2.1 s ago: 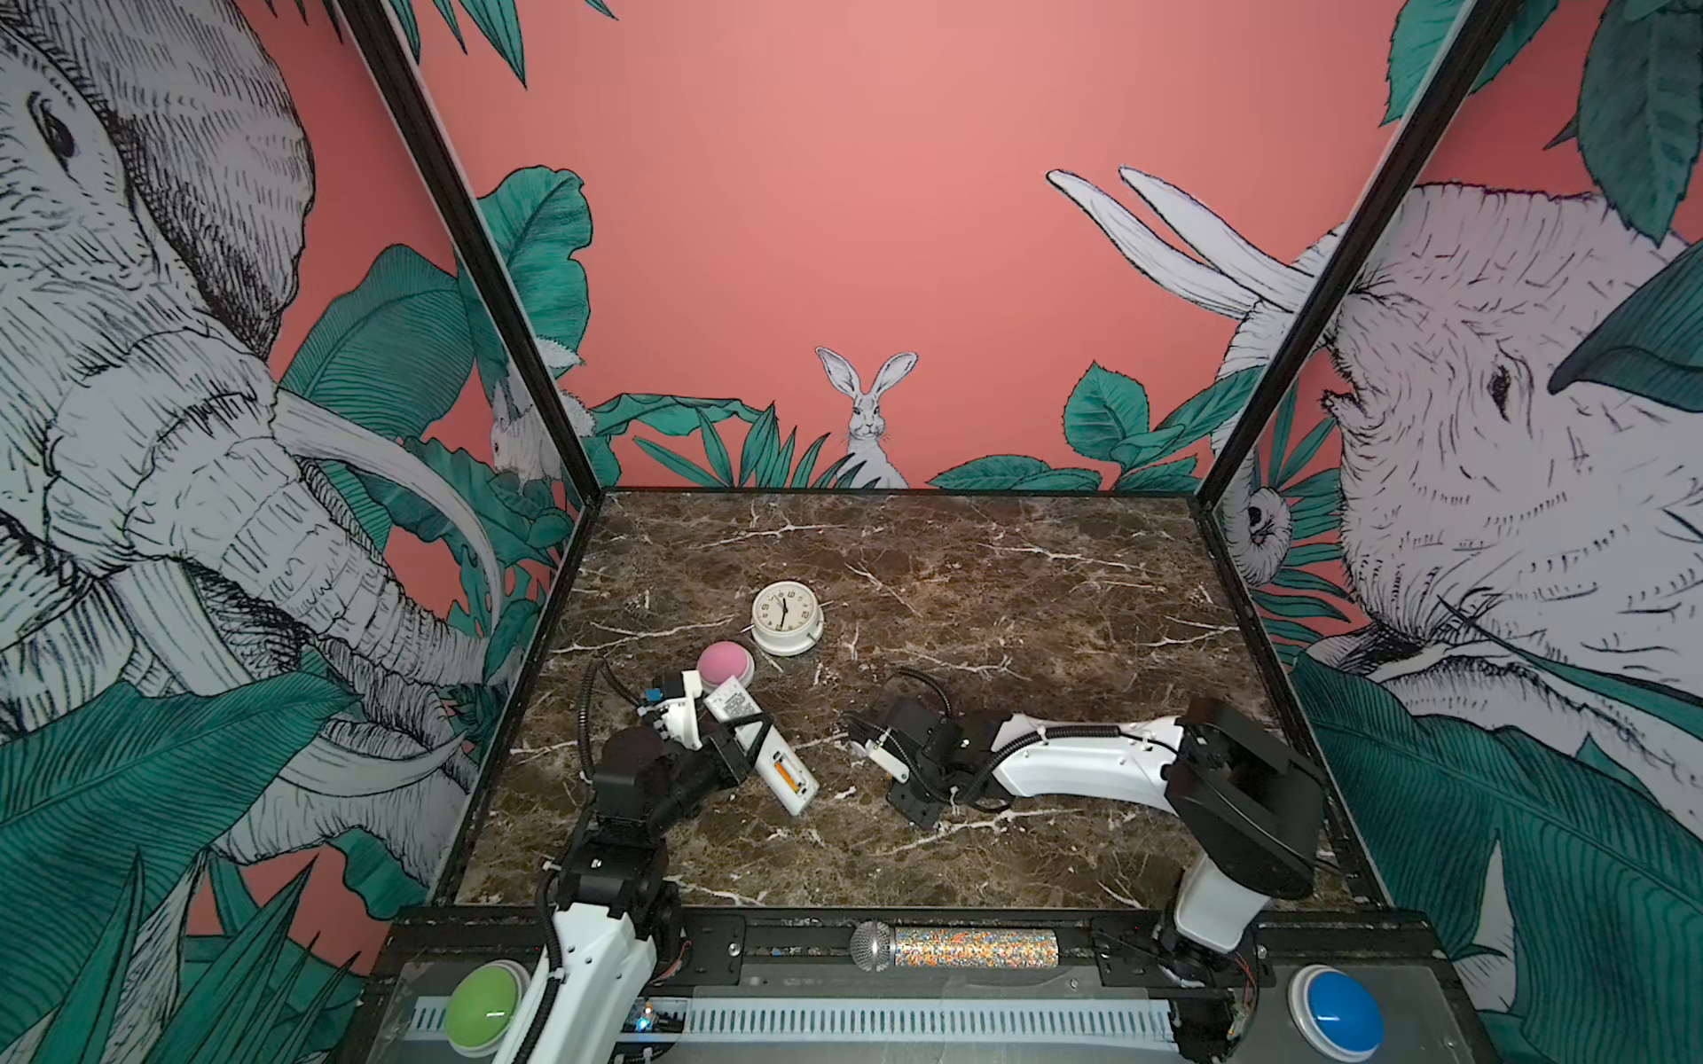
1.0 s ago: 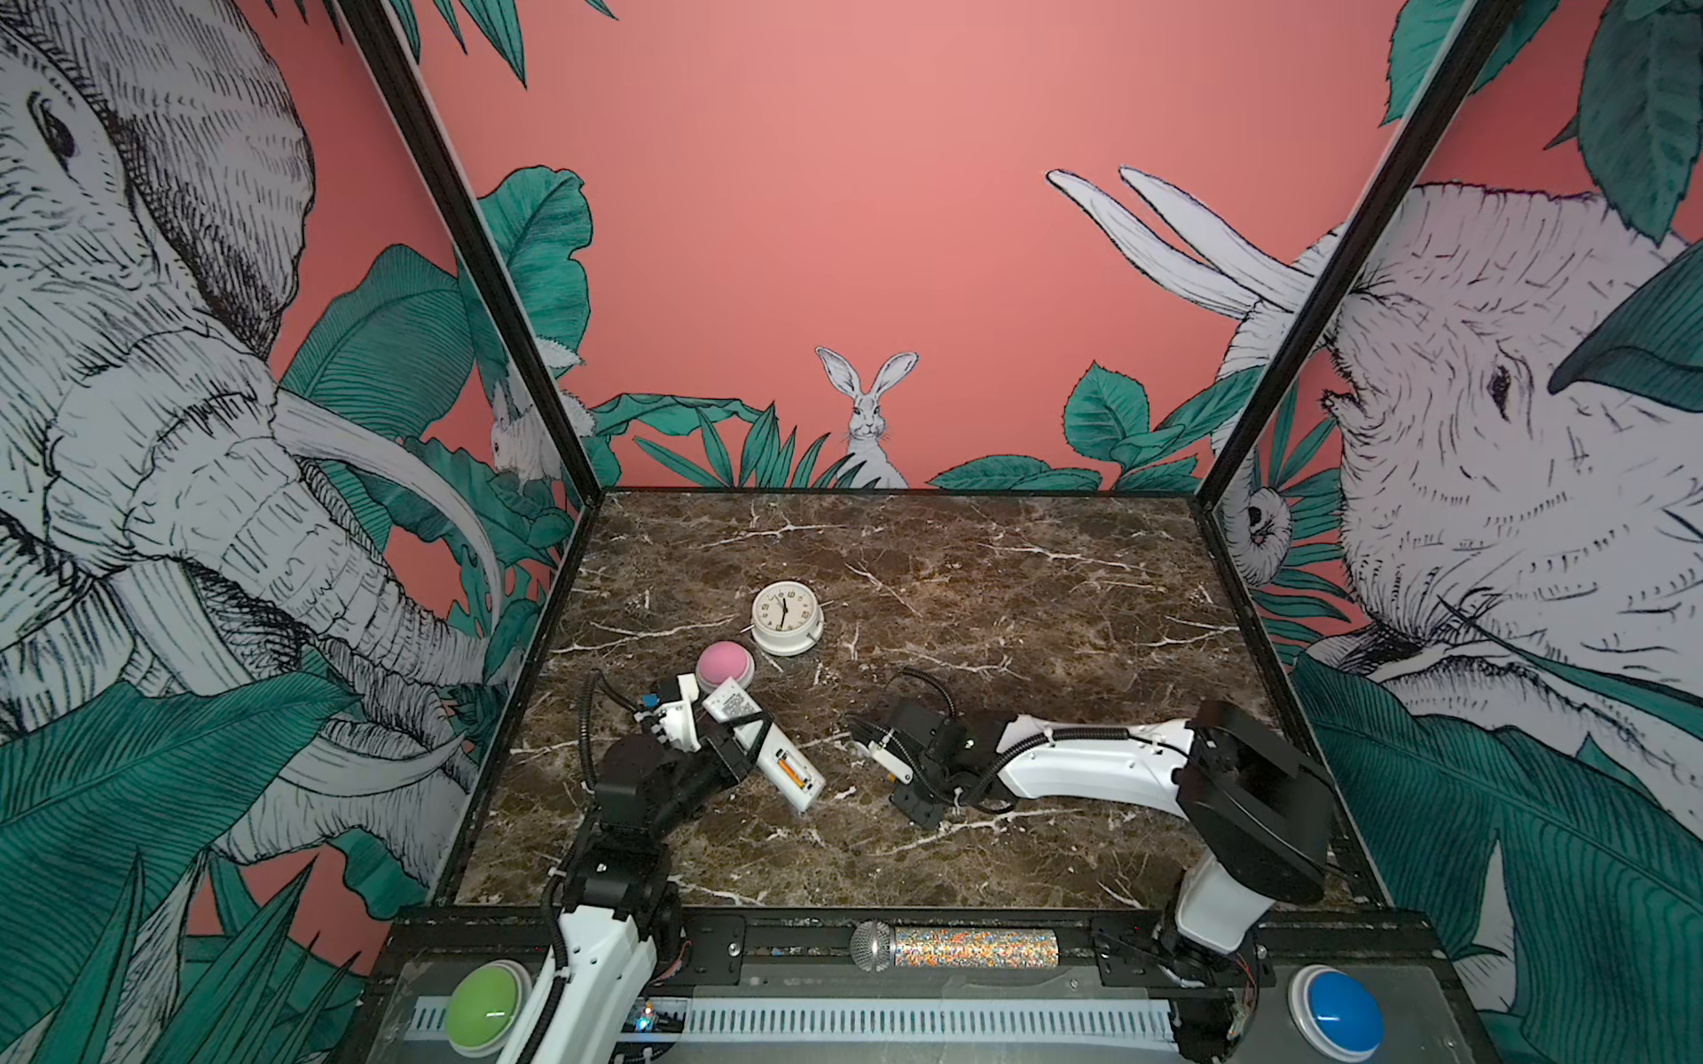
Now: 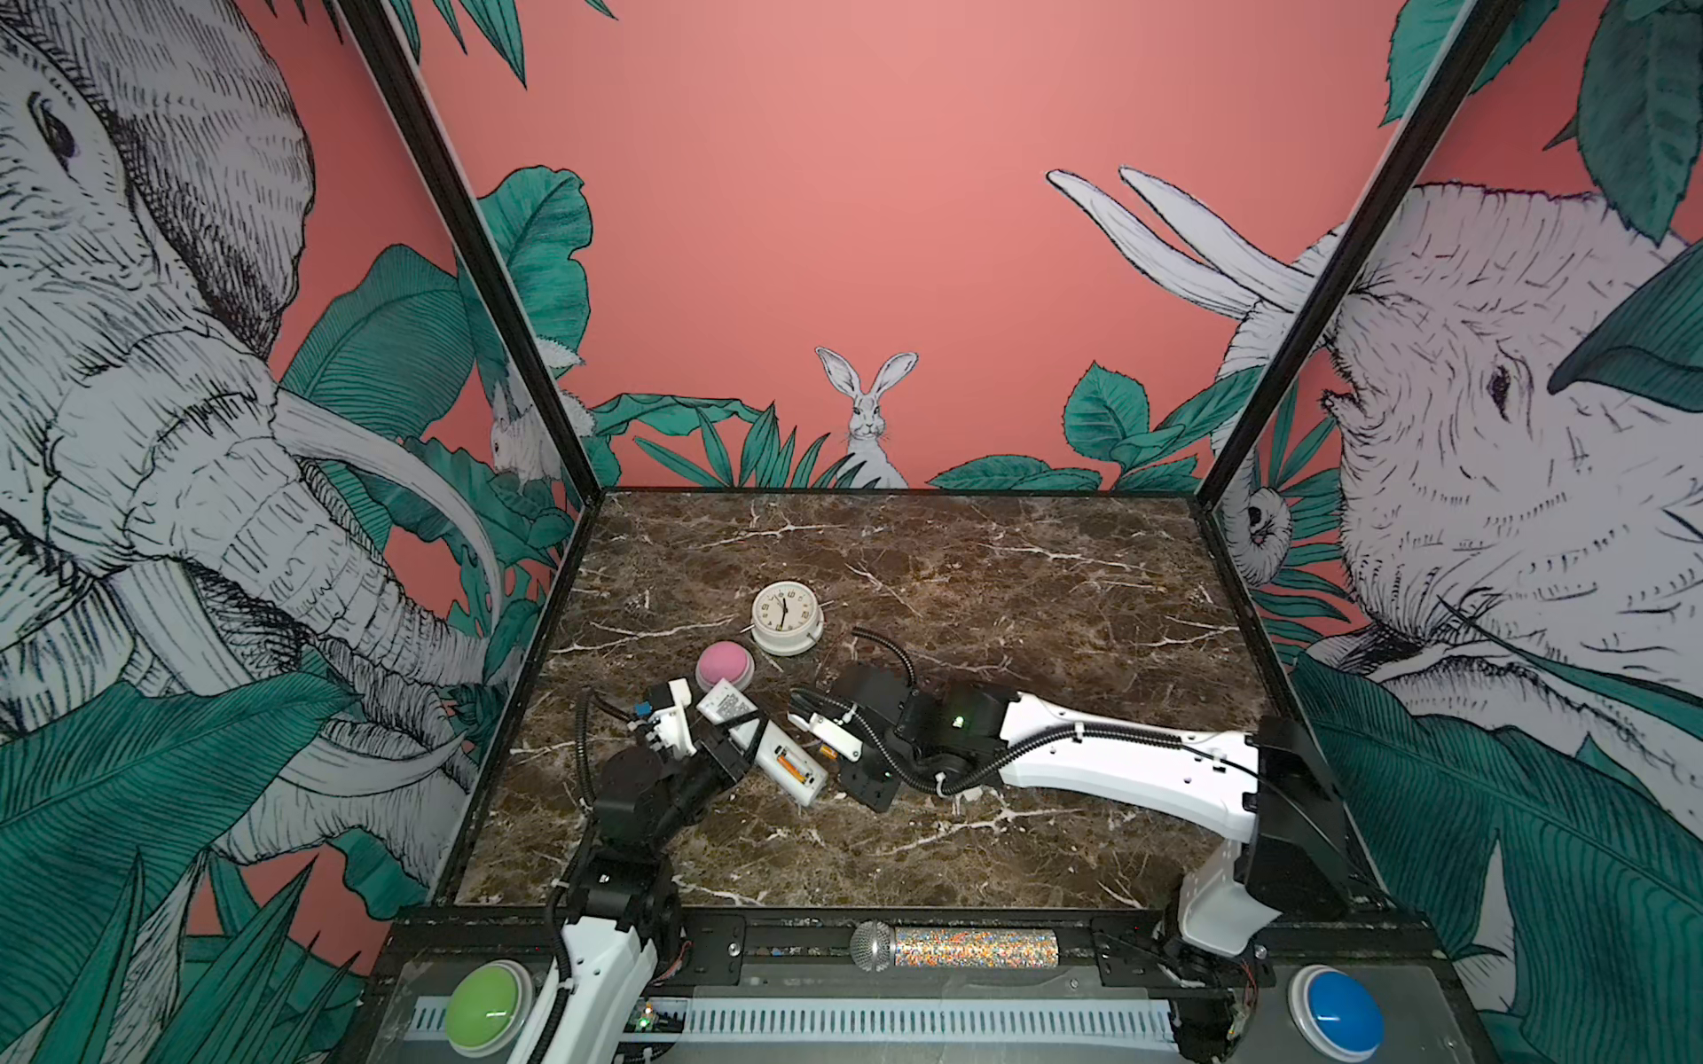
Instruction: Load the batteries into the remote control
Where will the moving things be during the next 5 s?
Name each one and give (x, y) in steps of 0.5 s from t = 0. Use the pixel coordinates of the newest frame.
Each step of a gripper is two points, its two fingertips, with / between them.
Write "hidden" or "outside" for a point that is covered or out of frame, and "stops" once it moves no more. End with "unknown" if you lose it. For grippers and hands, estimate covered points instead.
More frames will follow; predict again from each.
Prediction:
right gripper: (873, 809)/(884, 798) (846, 806)/(857, 795) (834, 803)/(845, 792) (828, 799)/(838, 789) (825, 798)/(835, 787) (825, 798)/(835, 787) (838, 801)/(847, 790) (859, 805)/(865, 794) (870, 809)/(873, 795) (842, 805)/(840, 792) (829, 802)/(826, 788)

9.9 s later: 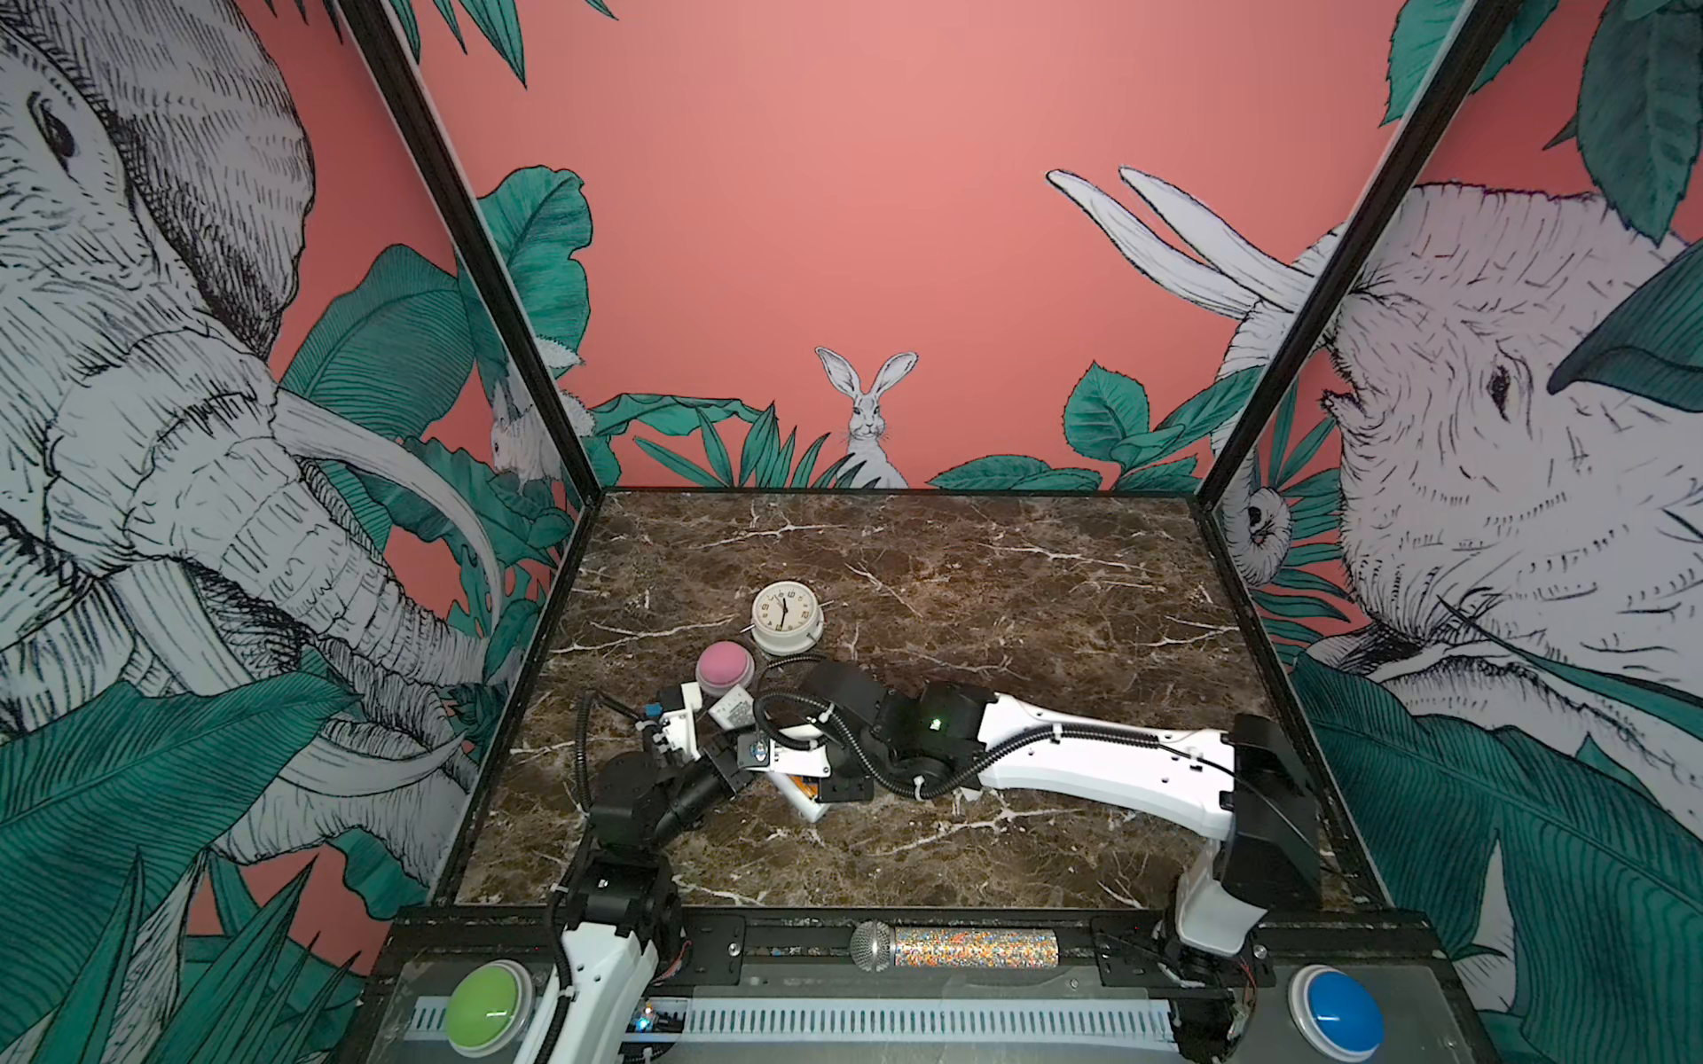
white remote control: (769, 753) (773, 751) (776, 747) (782, 741) (793, 736) (803, 736) stops
orange battery: (804, 782) (805, 778) (808, 772) (813, 765) (823, 762) (832, 764) stops
left gripper: (772, 724)/(742, 753) (775, 722)/(746, 751) (779, 718)/(750, 747) (785, 712)/(755, 741) (795, 709)/(766, 738) (806, 709)/(776, 738) (817, 713)/(785, 742) stops
right gripper: (820, 790)/(822, 774) (901, 768)/(915, 752) (951, 761)/(972, 745) (967, 768)/(991, 752) (958, 777)/(984, 761) (954, 782)/(980, 766) stops

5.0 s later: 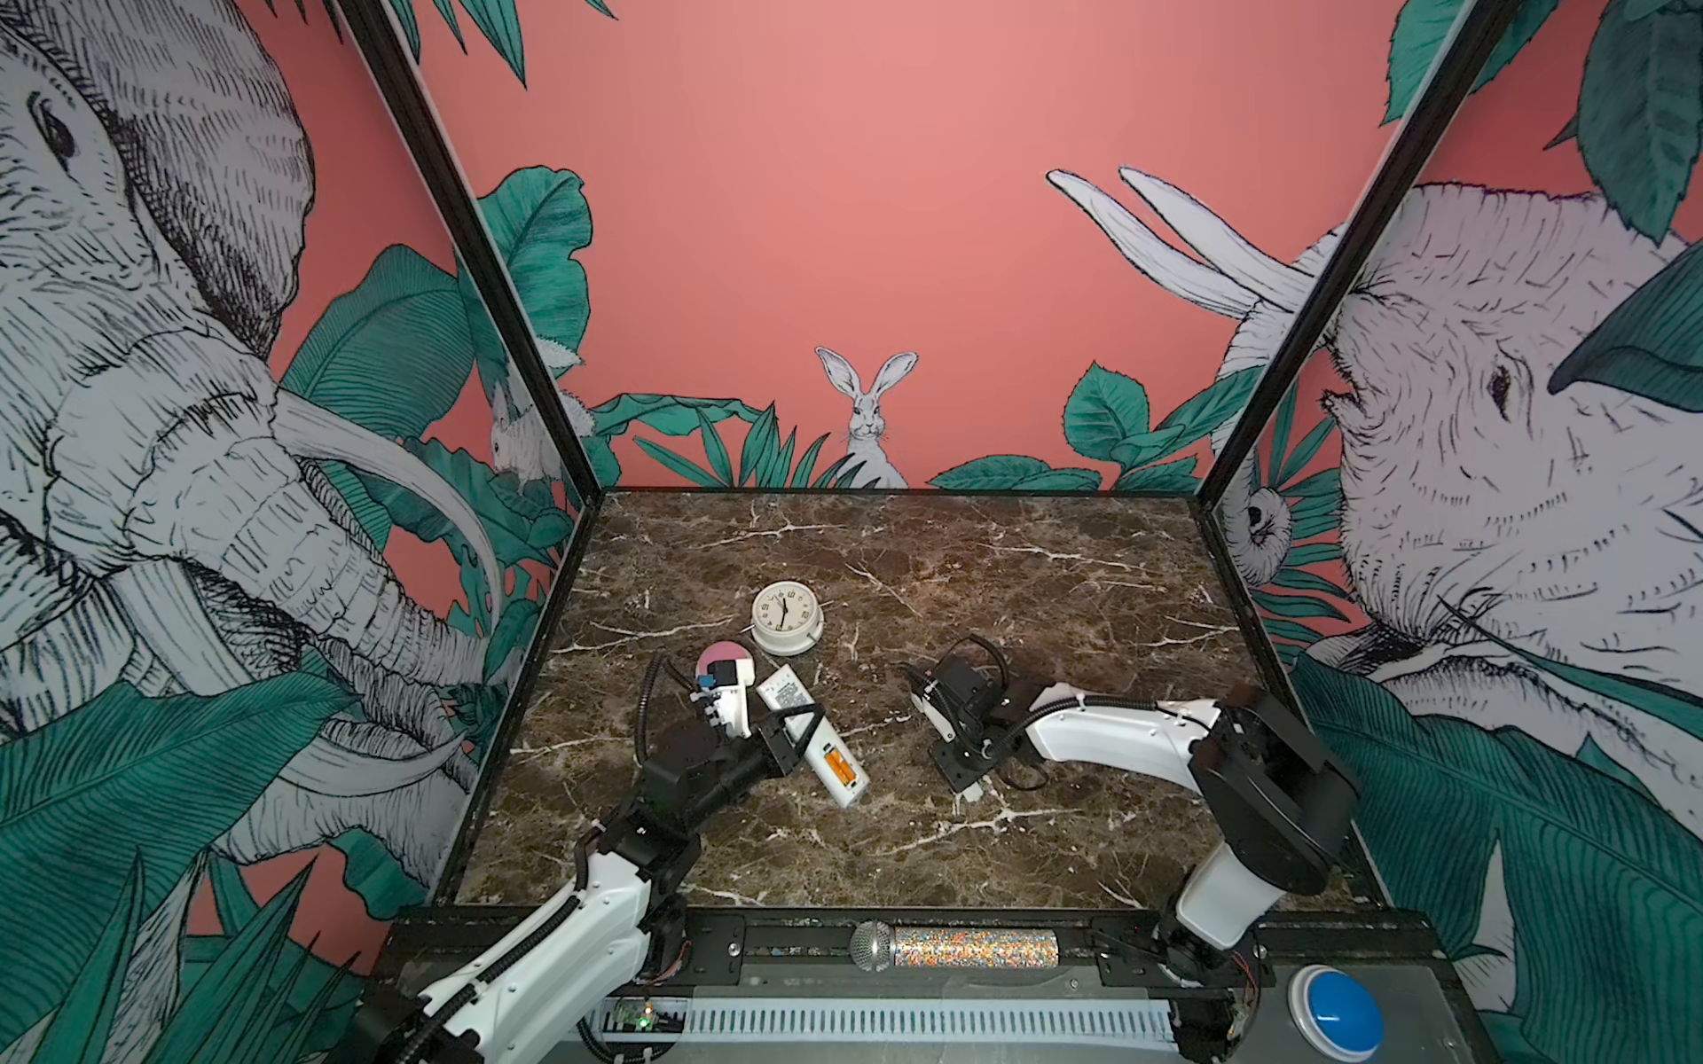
right gripper: (955, 790)/(977, 774) (953, 793)/(974, 777) (953, 794)/(974, 780) (953, 795)/(973, 782) (953, 797)/(971, 783) (953, 799)/(970, 786) (952, 803)/(968, 789) (948, 805)/(964, 792) (939, 801)/(955, 787) (929, 801)/(945, 787) (909, 801)/(925, 787)

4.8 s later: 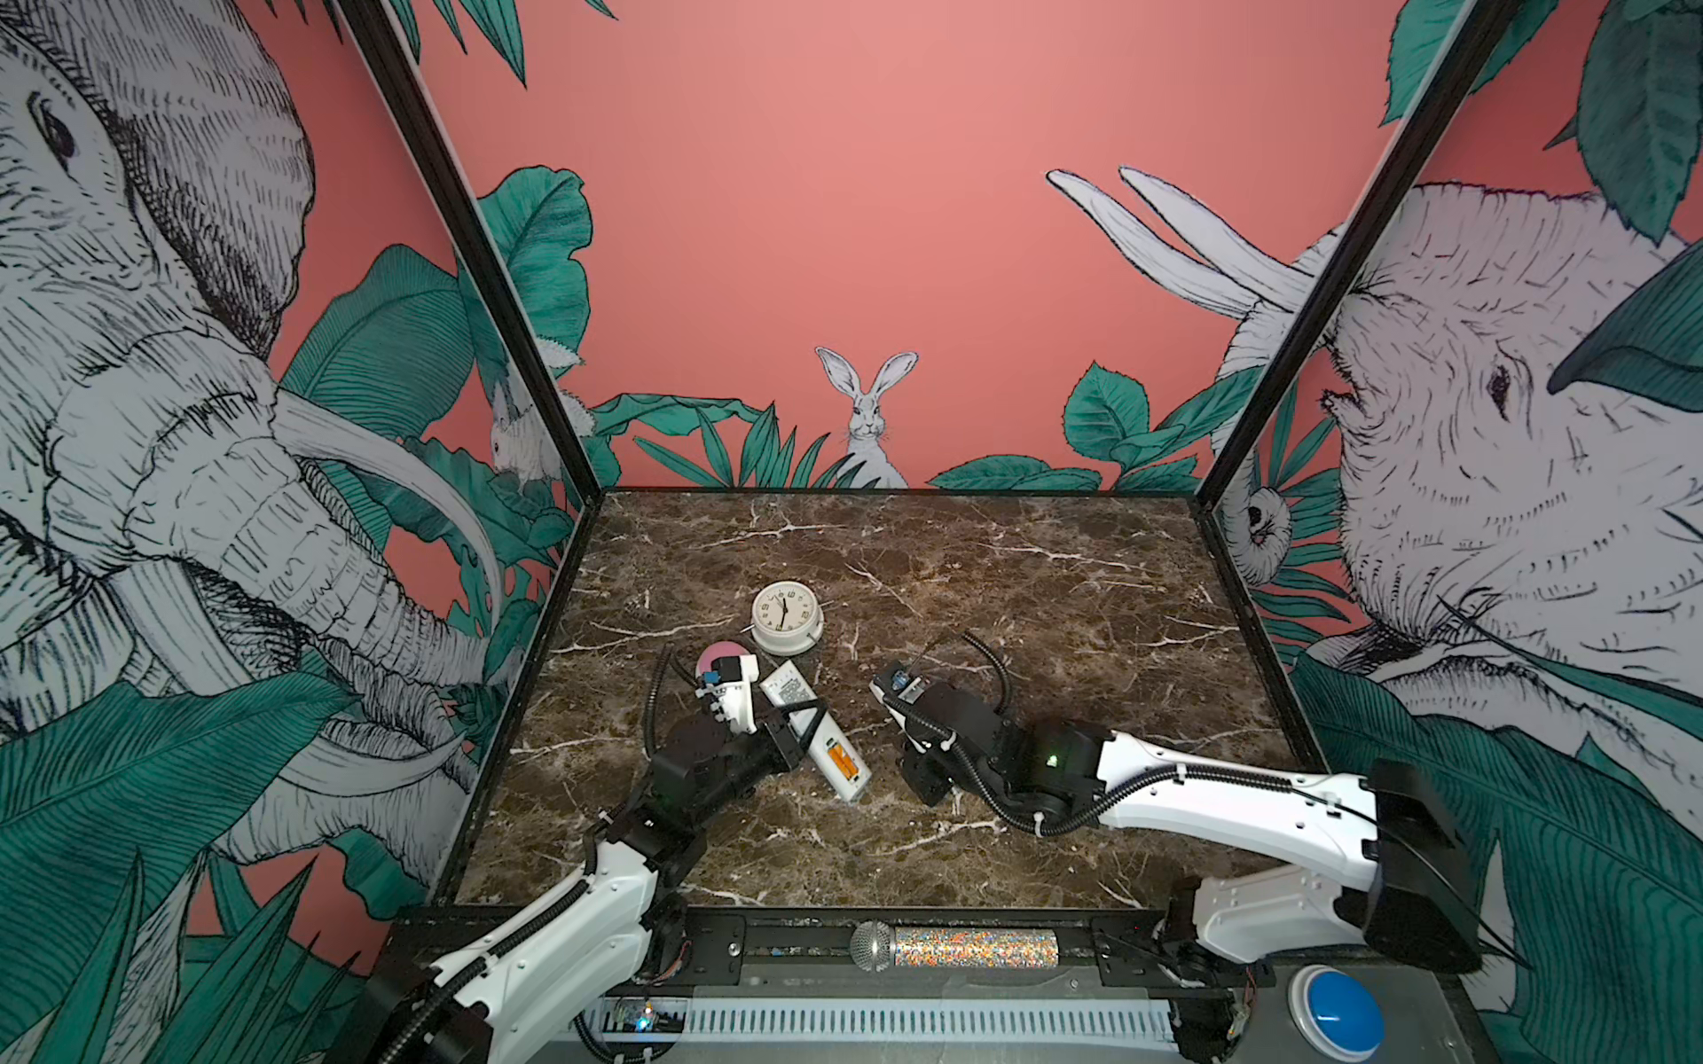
right gripper: (923, 801)/(939, 787) (892, 801)/(908, 787) (866, 797)/(882, 784) (850, 789)/(866, 776) (843, 785)/(860, 771) stops

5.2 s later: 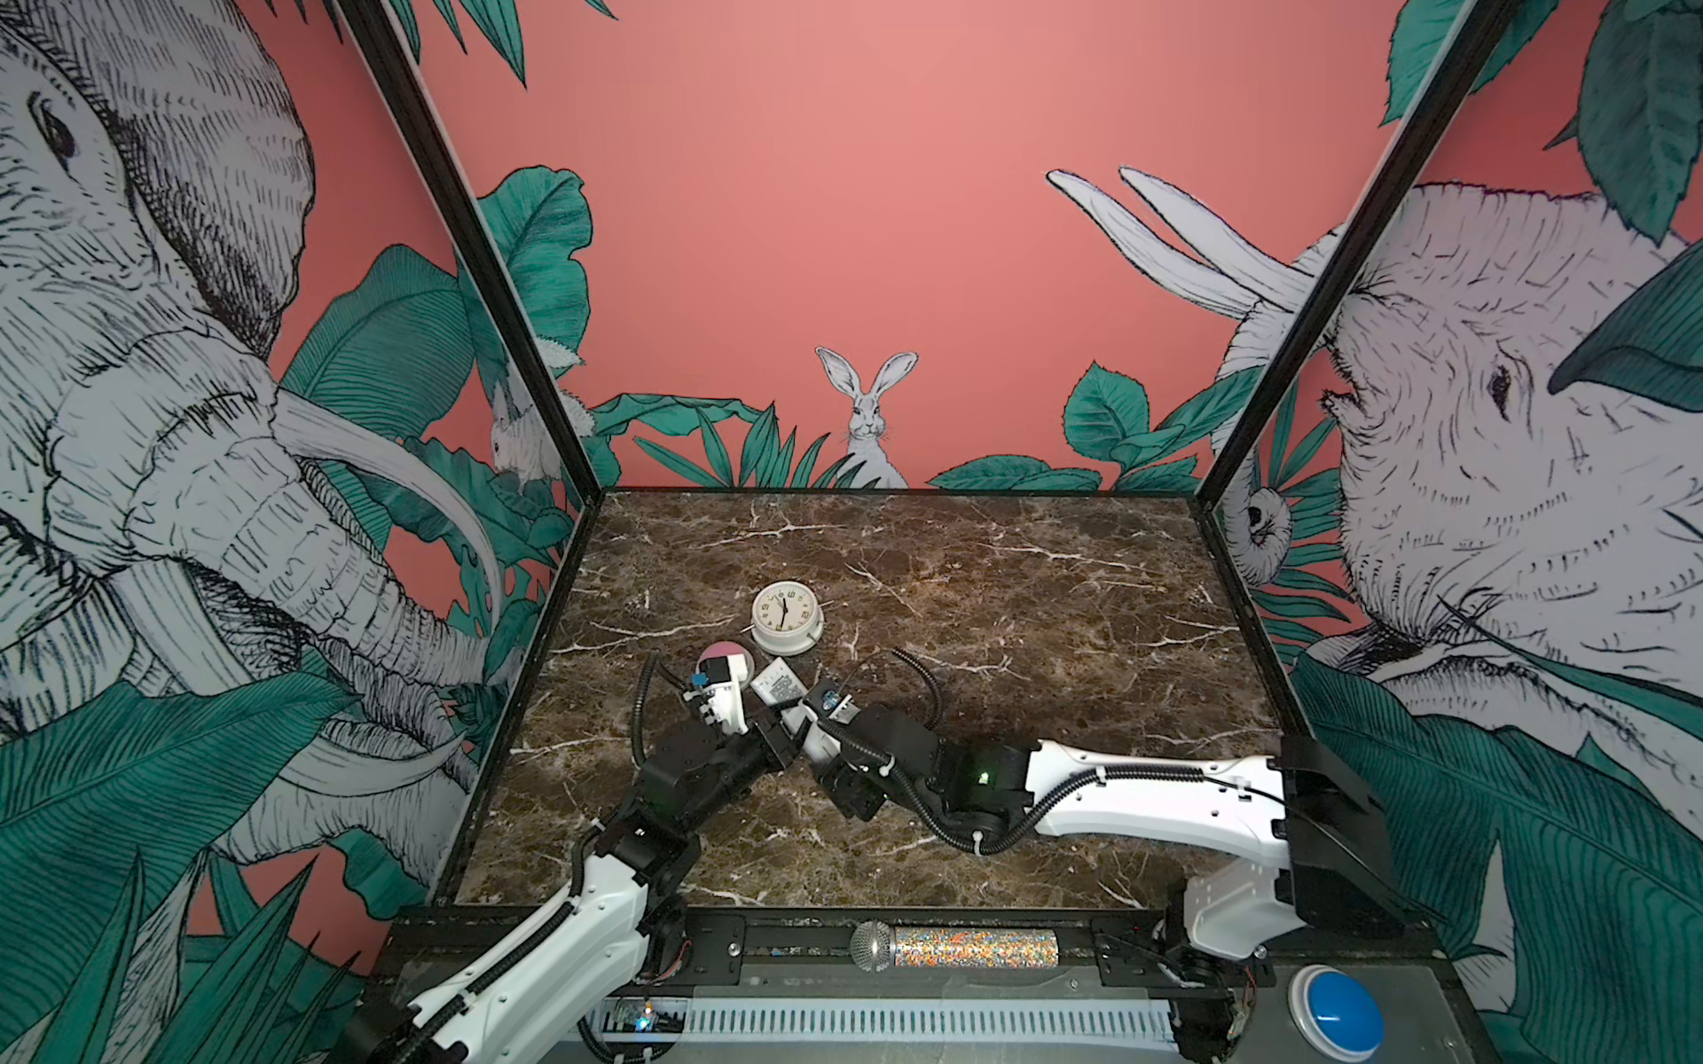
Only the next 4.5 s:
right gripper: (833, 782)/(851, 769) (870, 775)/(887, 762) (868, 777)/(882, 765) (860, 779)/(874, 769) (856, 778)/(870, 767) (852, 779)/(865, 768) (851, 779)/(865, 769) (843, 779)/(856, 769) stops

